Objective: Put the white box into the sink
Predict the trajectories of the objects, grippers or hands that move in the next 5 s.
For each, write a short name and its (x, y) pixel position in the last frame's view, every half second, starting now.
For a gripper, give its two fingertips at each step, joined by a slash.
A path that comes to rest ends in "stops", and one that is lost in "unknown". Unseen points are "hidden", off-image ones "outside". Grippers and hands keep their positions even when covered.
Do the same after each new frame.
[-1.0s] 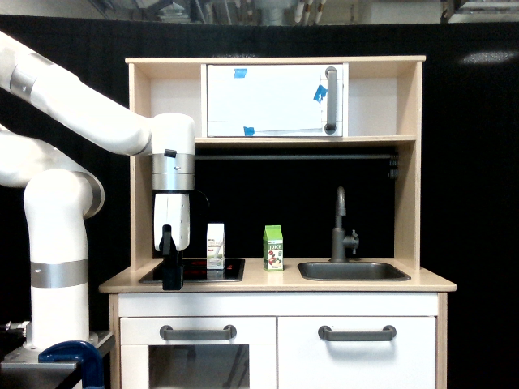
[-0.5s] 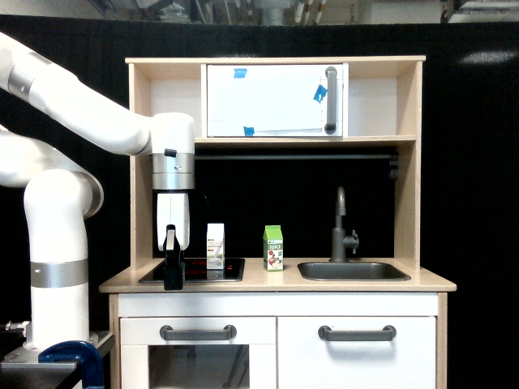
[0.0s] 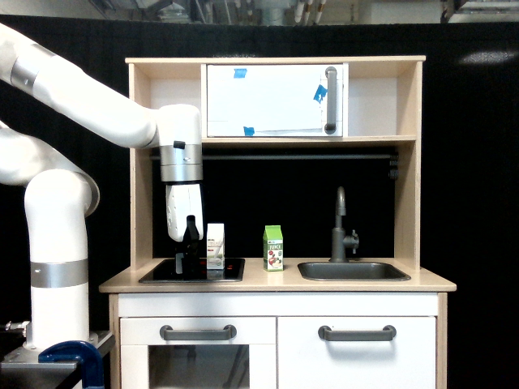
gripper: (183, 266)/(194, 274) (196, 255)/(221, 259) (194, 251)/(231, 253) (188, 252)/(229, 252) (186, 246)/(228, 247) (186, 241)/(228, 241) (188, 237)/(227, 238) (193, 235)/(232, 236) (198, 235)/(235, 236) (199, 237)/(236, 238) (214, 243)/(222, 243)

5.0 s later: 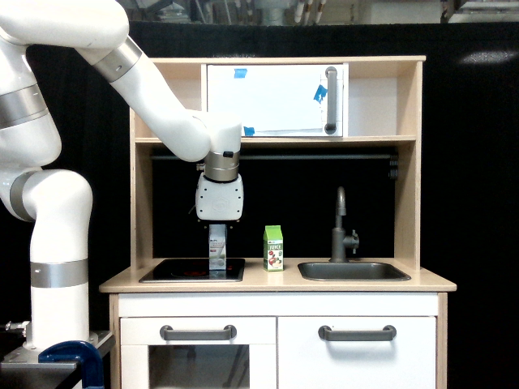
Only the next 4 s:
white carton box: (217, 247) (221, 237) (248, 230) (301, 234) (335, 233) (337, 280) hidden hidden hidden
gripper: (214, 243)/(222, 243) (222, 233)/(222, 233) (251, 228)/(251, 228) (298, 228)/(298, 228) (332, 227)/(332, 227) (326, 225)/(354, 225) (310, 224)/(348, 225) (274, 221)/(314, 222) (243, 226)/(286, 226)

